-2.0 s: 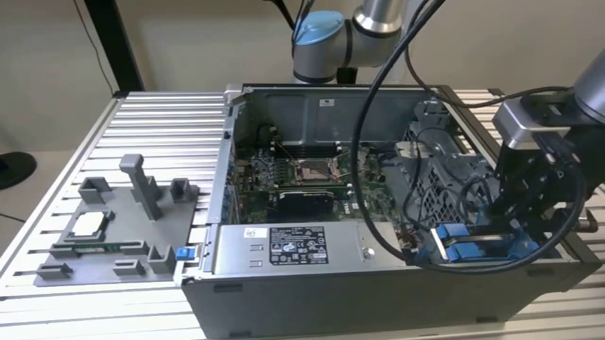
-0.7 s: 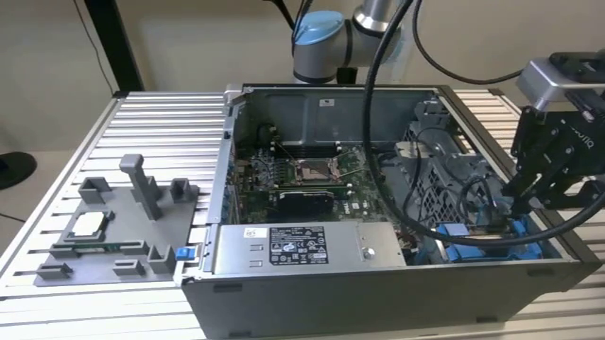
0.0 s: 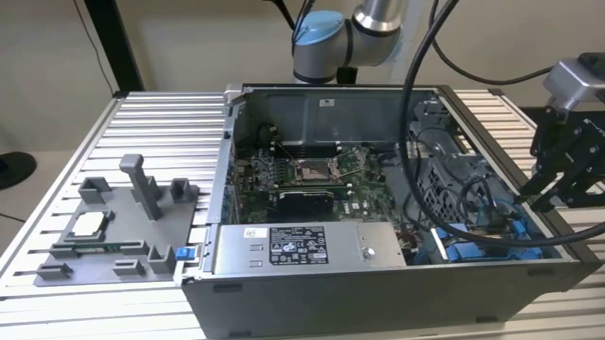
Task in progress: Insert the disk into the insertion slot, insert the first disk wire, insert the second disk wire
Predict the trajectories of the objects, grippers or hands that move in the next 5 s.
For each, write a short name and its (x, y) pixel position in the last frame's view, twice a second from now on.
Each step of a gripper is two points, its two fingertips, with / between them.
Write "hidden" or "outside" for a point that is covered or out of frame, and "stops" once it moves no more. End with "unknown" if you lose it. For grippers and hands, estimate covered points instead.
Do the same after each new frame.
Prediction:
black disk wire: (475, 190) (475, 190) (475, 190) (475, 190) (475, 190) (475, 190) (477, 186) (479, 182) (478, 176) (472, 173) (464, 173)
gripper: (523, 165)/(563, 223) (524, 166)/(564, 223) (519, 165)/(558, 221) (517, 166)/(556, 222) (514, 166)/(551, 222) (519, 194)/(519, 194) (516, 189)/(516, 189) (520, 182)/(520, 182) (520, 174)/(520, 174) (507, 173)/(507, 173) (491, 175)/(491, 175)

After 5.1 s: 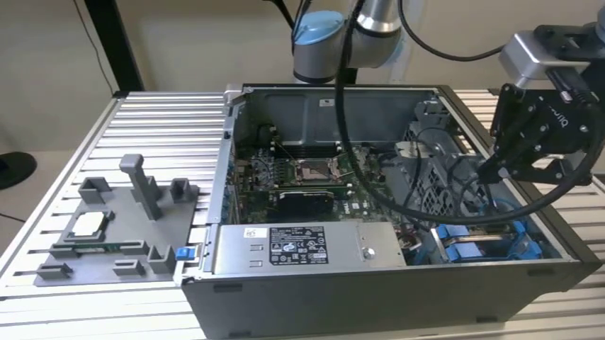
black disk wire: (462, 173) (459, 174) (455, 175) (455, 176) (456, 179) (458, 183) (458, 184) (458, 185) (459, 186) (459, 189) (460, 191)
gripper: (488, 176)/(488, 176) (475, 179)/(475, 179) (473, 181)/(473, 181) (478, 184)/(478, 184) (480, 189)/(480, 189) (483, 194)/(483, 194) (484, 197)/(484, 197) (484, 197)/(484, 197) (484, 197)/(484, 197) (485, 202)/(485, 202) (484, 208)/(484, 208)

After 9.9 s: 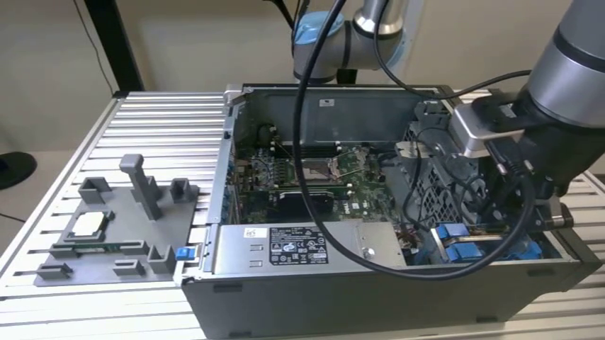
gripper: (490, 215)/(490, 215) (487, 214)/(487, 214) (487, 215)/(487, 215) (488, 215)/(488, 215) (488, 216)/(488, 216) (489, 216)/(489, 216) (489, 218)/(489, 218) (489, 219)/(489, 219) (486, 220)/(486, 220) (484, 222)/(484, 222) (476, 181)/(511, 242)

